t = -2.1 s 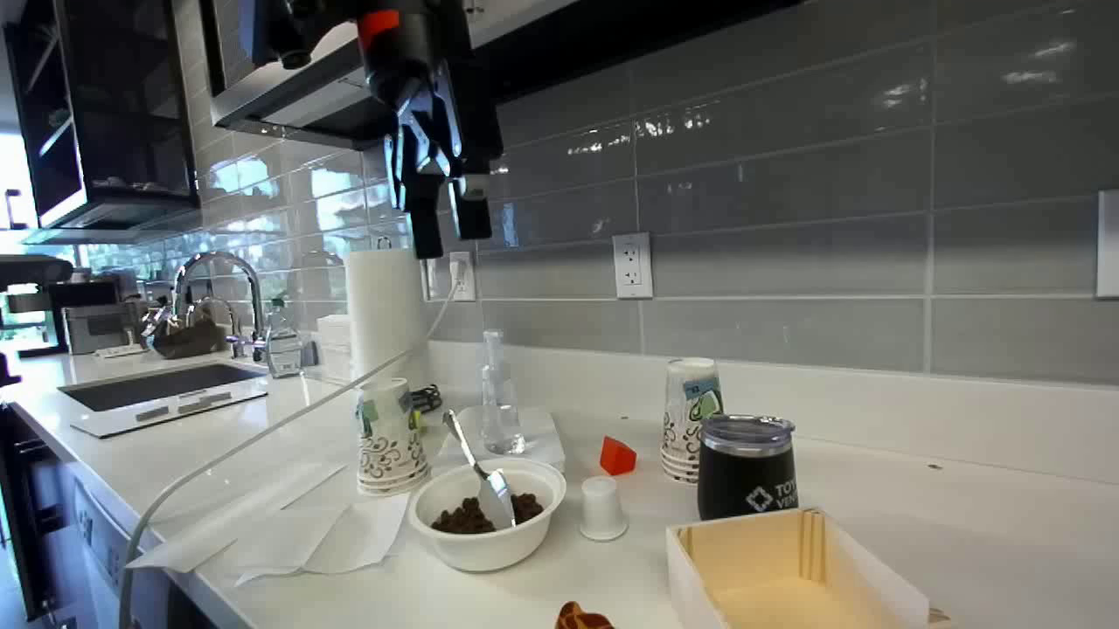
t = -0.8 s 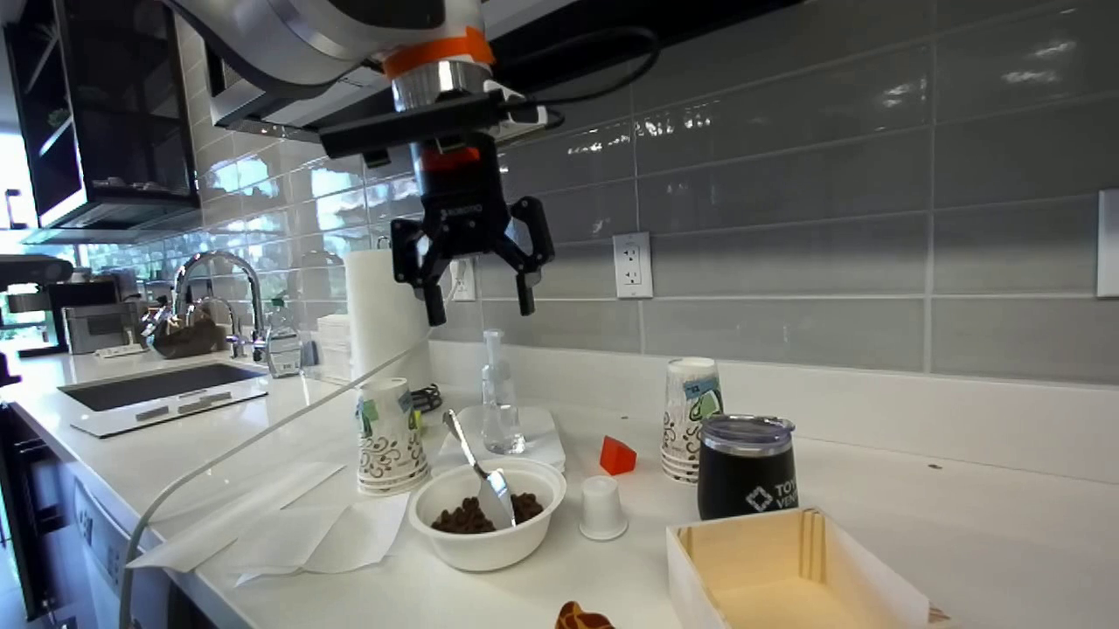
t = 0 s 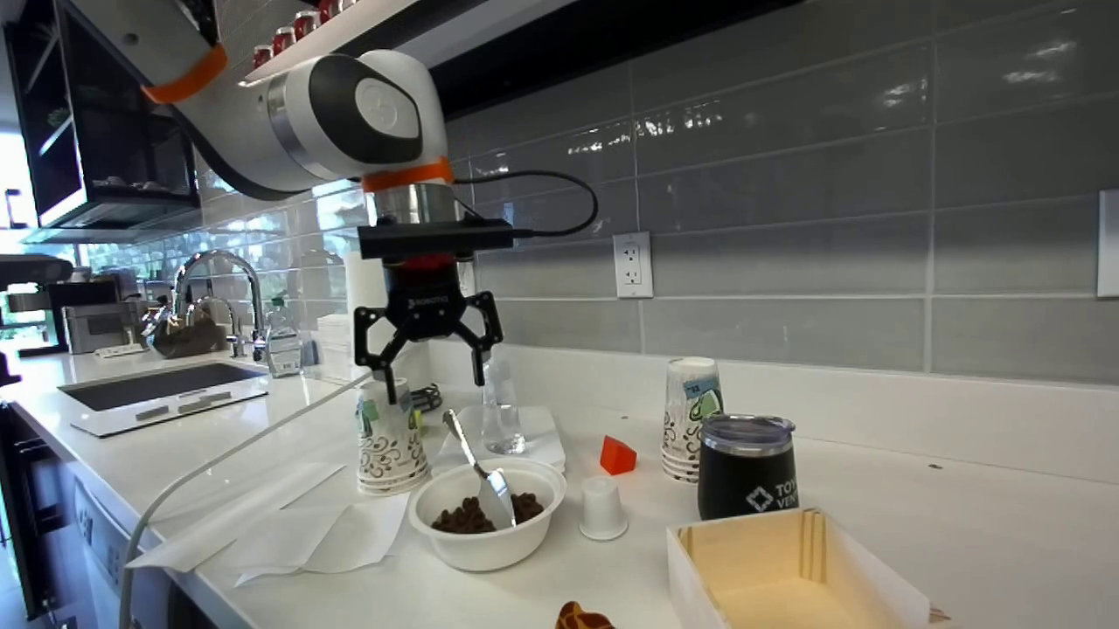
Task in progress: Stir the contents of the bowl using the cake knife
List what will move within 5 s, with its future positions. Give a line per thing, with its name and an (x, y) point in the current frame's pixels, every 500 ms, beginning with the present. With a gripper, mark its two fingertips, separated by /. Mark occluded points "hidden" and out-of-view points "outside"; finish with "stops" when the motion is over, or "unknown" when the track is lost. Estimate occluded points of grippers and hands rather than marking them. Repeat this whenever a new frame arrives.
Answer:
metal cake knife: (484, 479) (484, 479) (484, 479) (484, 479) (484, 478) (484, 472) (483, 464) (490, 457) (494, 450) (488, 444) (479, 465)
white bowl with brown pieces: (488, 515) (488, 515) (488, 515) (488, 515) (488, 515) (497, 512) (508, 509) (510, 515) stops
gripper: (478, 385)/(398, 402) (476, 396)/(413, 422) (485, 413)/(426, 441) (487, 425)/(426, 451) (476, 439)/(441, 454) (458, 448)/(455, 449) (459, 449)/(456, 450) (452, 442)/(449, 443) (459, 403)/(456, 403) (443, 394)/(441, 394) (431, 419)/(429, 419)

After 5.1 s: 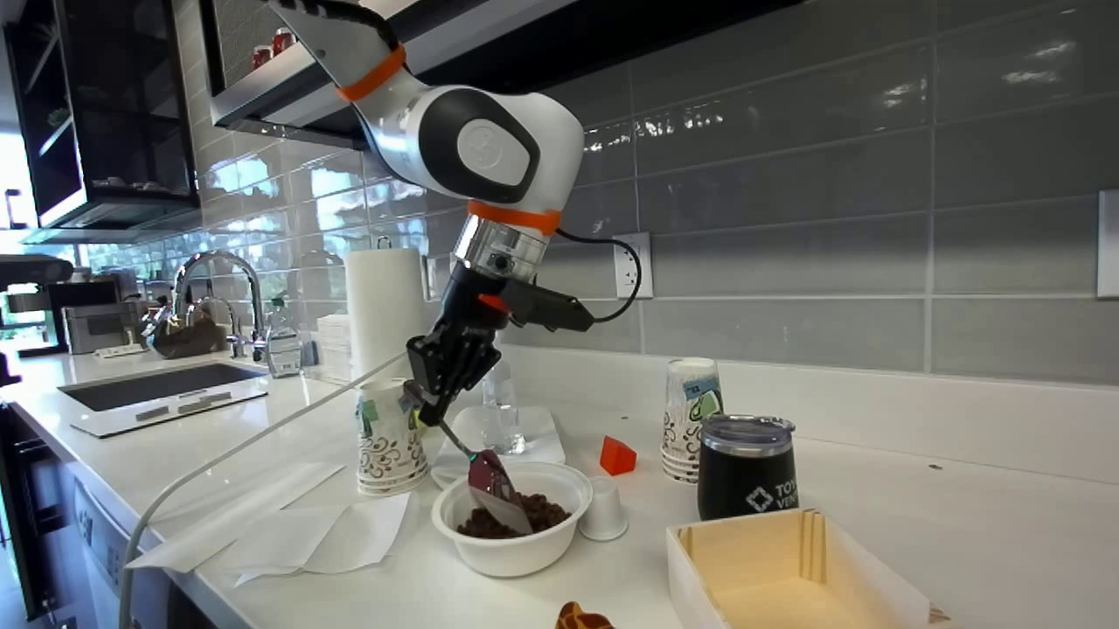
metal cake knife: (477, 468) (475, 477) (479, 471) (472, 464) (467, 466) (473, 463) (475, 454) (452, 450) (455, 457) (474, 455) (488, 451)
gripper: (430, 423)/(428, 423) (426, 438)/(424, 438) (437, 423)/(435, 423) (424, 411)/(422, 411) (416, 410)/(415, 410) (435, 403)/(433, 403) (434, 396)/(433, 396) (412, 395)/(411, 396) (407, 388)/(406, 388) (445, 386)/(443, 386) (448, 386)/(446, 386)

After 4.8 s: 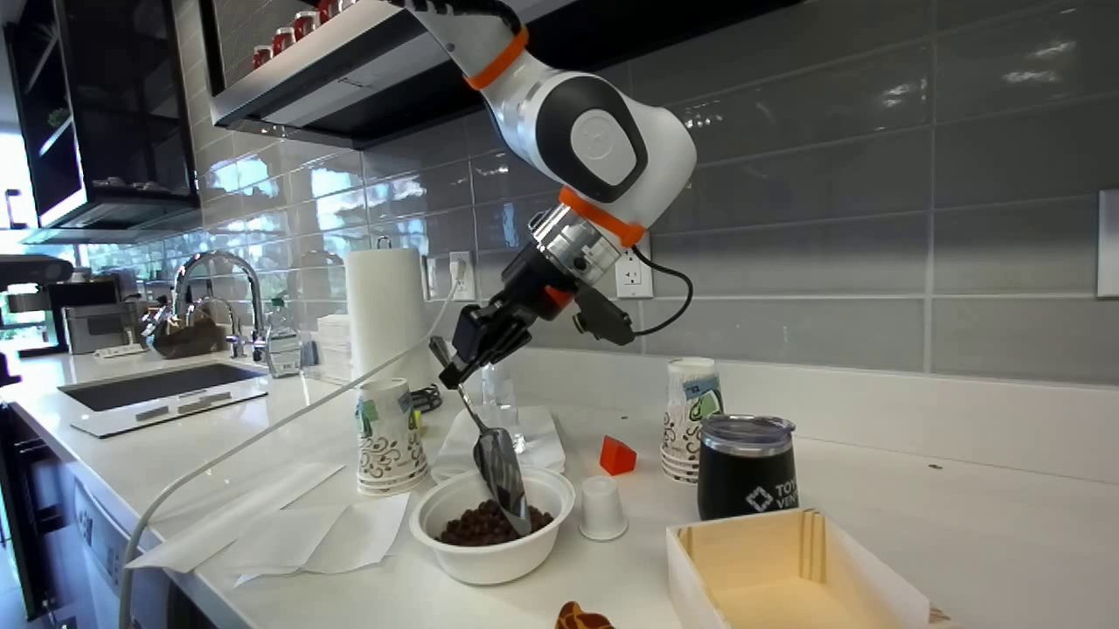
metal cake knife: (488, 451) (487, 450) (474, 440) (428, 434) (447, 438) (468, 439) (445, 435) (453, 439) (474, 440) (492, 437) (446, 402)
white bowl with brown pieces: (493, 522) (493, 522) (493, 522) (493, 522) (493, 522) (493, 522) (493, 522) (493, 522) (500, 516) (510, 506) (507, 494)
gripper: (448, 386)/(446, 386) (447, 386)/(446, 386) (433, 380)/(431, 380) (387, 363)/(385, 363) (407, 366)/(405, 366) (434, 379)/(433, 379) (413, 372)/(412, 373) (413, 366)/(412, 366) (456, 389)/(455, 389) (455, 385)/(454, 386) (413, 349)/(413, 350)

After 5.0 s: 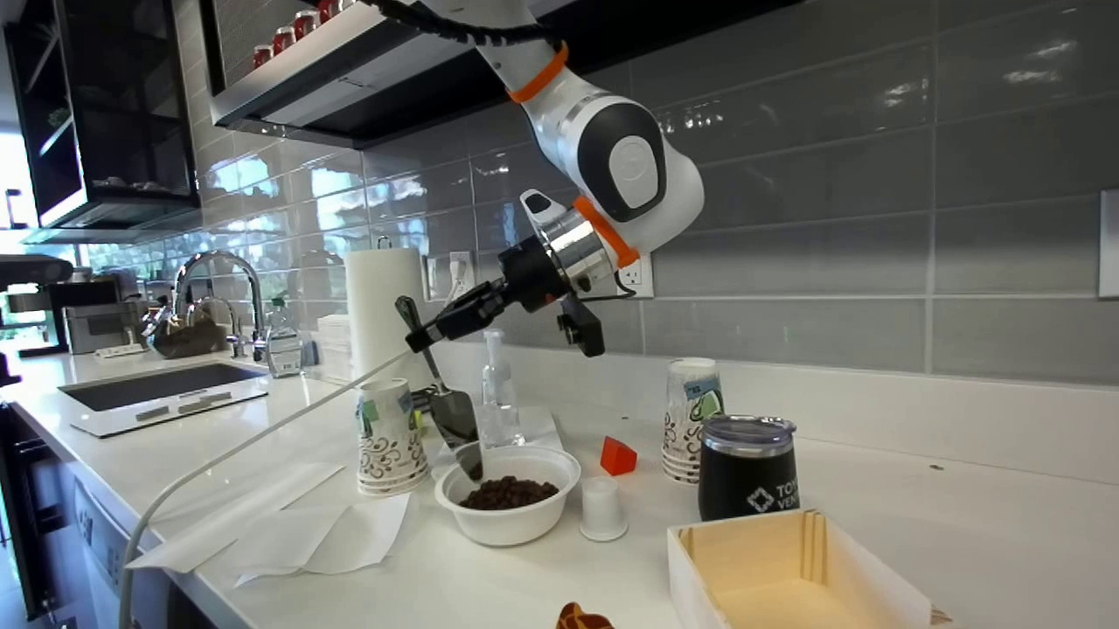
metal cake knife: (446, 402) (434, 412) (483, 426) (486, 413) (483, 419) (505, 421) (488, 421) (470, 426) (476, 429) (481, 436) (485, 447)
gripper: (413, 349)/(413, 350) (405, 344)/(405, 345) (455, 373)/(454, 374) (448, 362)/(448, 363) (442, 366)/(441, 367) (471, 377)/(470, 378) (453, 375)/(452, 376) (430, 373)/(429, 373) (425, 379)/(424, 379) (447, 400)/(446, 399) (453, 429)/(452, 428)

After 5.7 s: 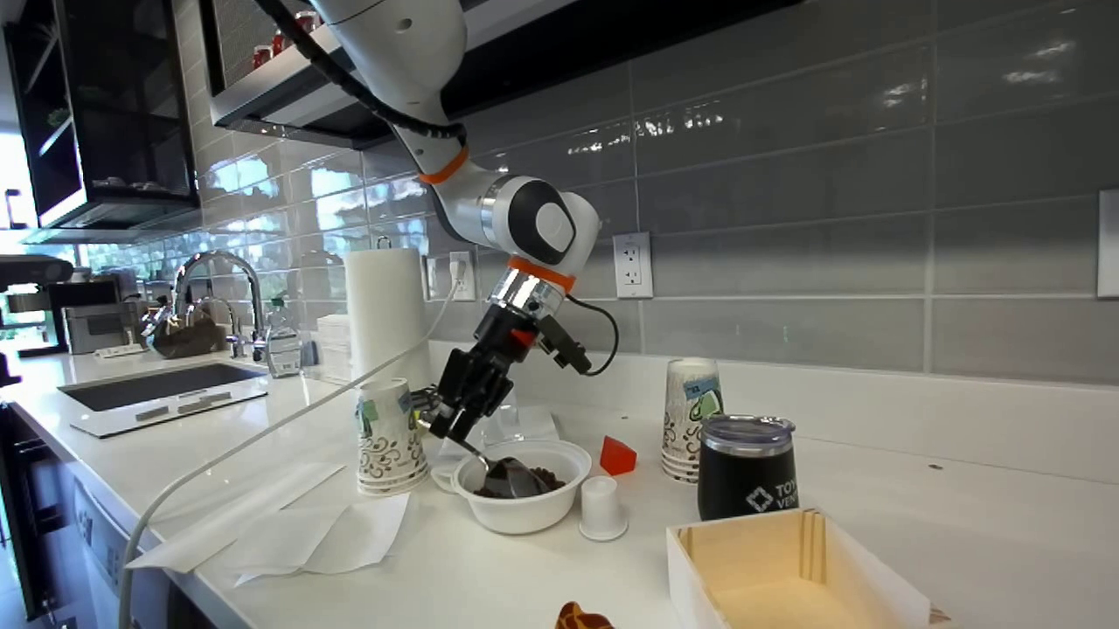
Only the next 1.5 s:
gripper: (455, 440)/(438, 436) (468, 434)/(435, 424) (477, 414)/(445, 407) (487, 400)/(458, 404)

